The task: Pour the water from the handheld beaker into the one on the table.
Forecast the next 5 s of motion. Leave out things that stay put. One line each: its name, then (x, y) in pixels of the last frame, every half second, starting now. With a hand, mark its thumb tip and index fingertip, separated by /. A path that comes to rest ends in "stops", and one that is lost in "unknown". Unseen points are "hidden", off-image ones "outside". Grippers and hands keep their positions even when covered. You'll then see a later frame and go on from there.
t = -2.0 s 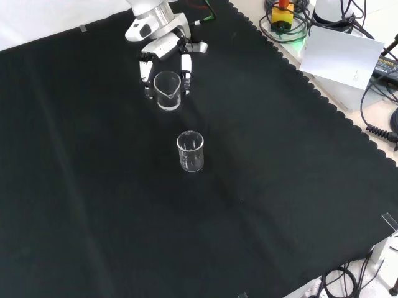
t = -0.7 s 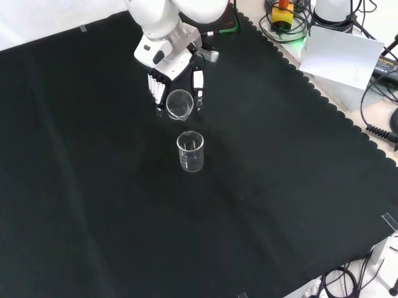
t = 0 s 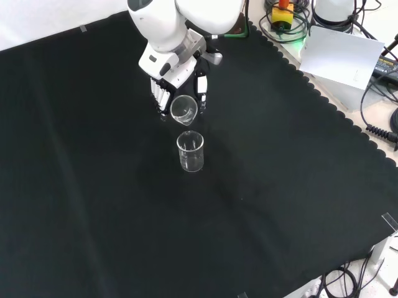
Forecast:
clear glass beaker with spout: (183, 109) (185, 109) (186, 110) (187, 110) (188, 110) (189, 110) (189, 111) (190, 112) stops
white and black five-fingered robot hand: (202, 112)/(164, 119) (203, 112)/(165, 120) (205, 111)/(166, 120) (206, 111)/(167, 120) (207, 110)/(169, 121) (207, 110)/(169, 121) (208, 111)/(169, 123) (208, 111)/(170, 124) stops

